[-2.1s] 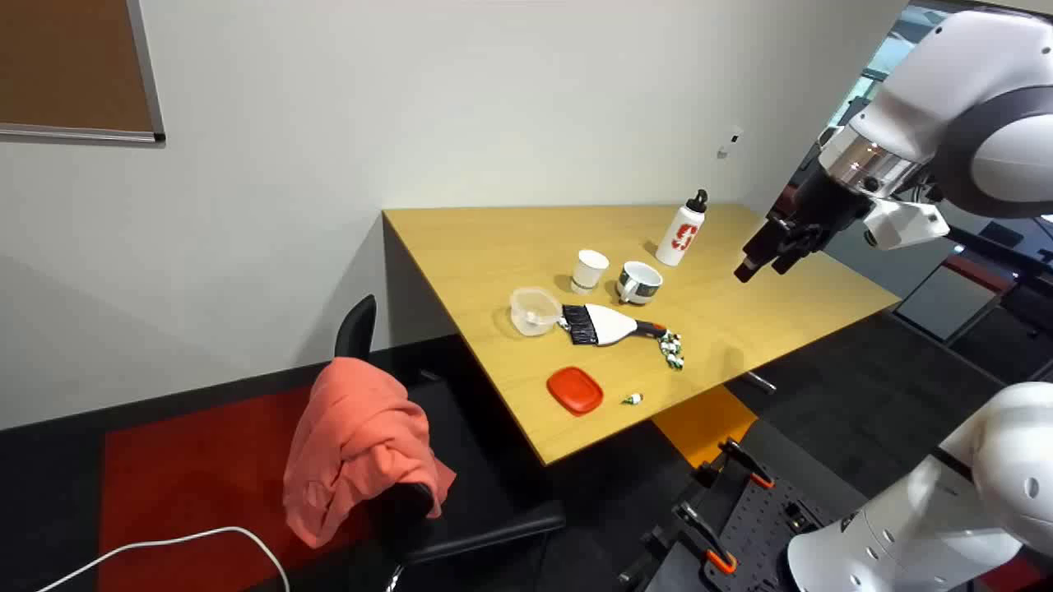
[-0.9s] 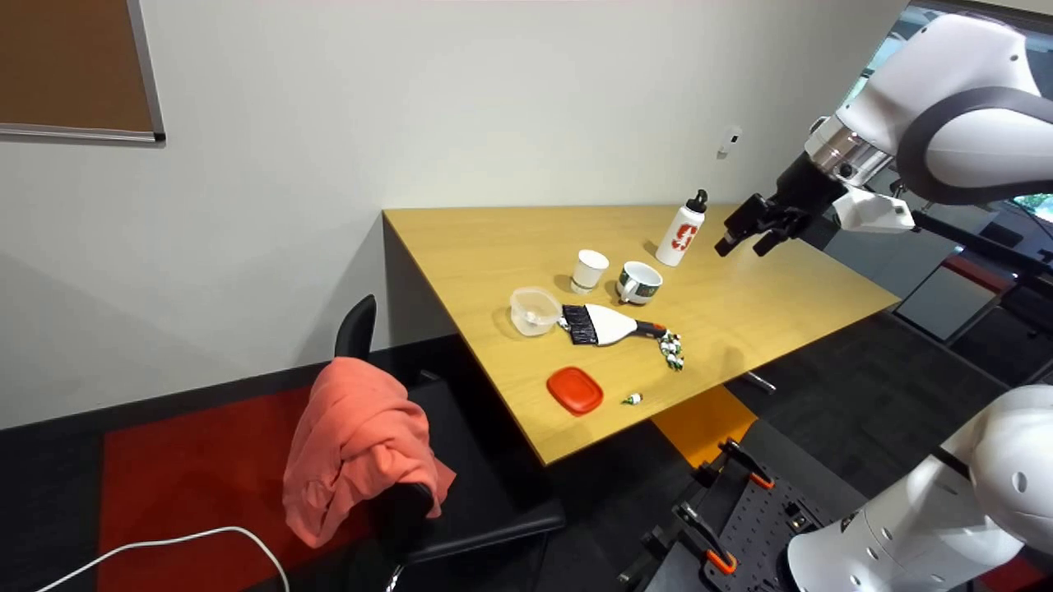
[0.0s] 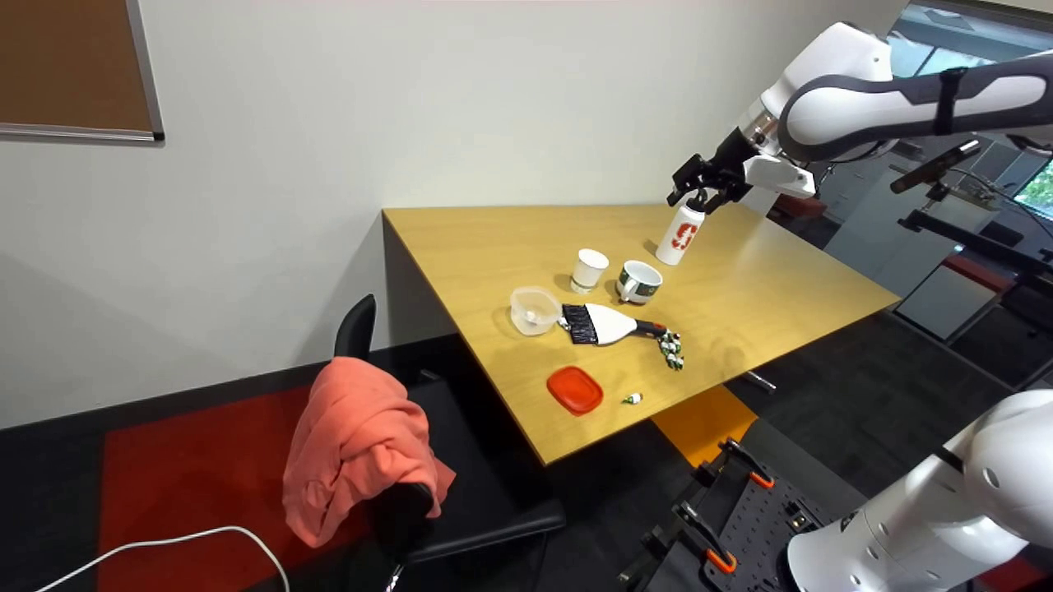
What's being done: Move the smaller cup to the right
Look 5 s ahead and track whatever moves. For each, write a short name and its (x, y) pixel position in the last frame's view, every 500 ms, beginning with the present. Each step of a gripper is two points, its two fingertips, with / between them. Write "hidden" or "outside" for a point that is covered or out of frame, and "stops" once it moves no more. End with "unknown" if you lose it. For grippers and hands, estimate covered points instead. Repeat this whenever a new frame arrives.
gripper: (704, 210)/(671, 203) (703, 210)/(670, 203) (701, 213)/(668, 204) (684, 221)/(656, 210) (678, 222)/(652, 211) (669, 229)/(640, 215) (644, 249)/(615, 236) (631, 259)/(603, 246) (625, 268)/(597, 256) (613, 280)/(590, 271) (601, 277)/(594, 274)

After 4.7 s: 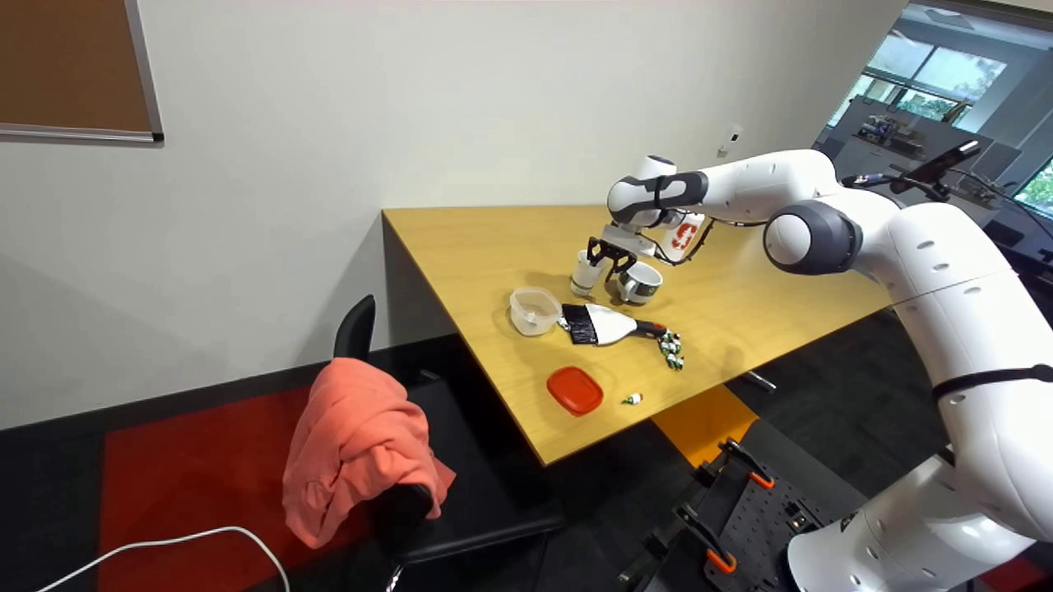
small white cup: (587, 271) (583, 271) (609, 252) (638, 235) (690, 251) (730, 267) (726, 277) (714, 281) (702, 285) (686, 291) (679, 295)
gripper: (607, 281)/(591, 274) (598, 274)/(597, 274) (609, 253)/(608, 253) (653, 237)/(652, 237) (718, 251)/(717, 251) (751, 271)/(750, 271) (740, 283)/(739, 282) (725, 288)/(724, 287) (713, 294)/(712, 293) (699, 296)/(698, 295) (694, 300)/(690, 296)

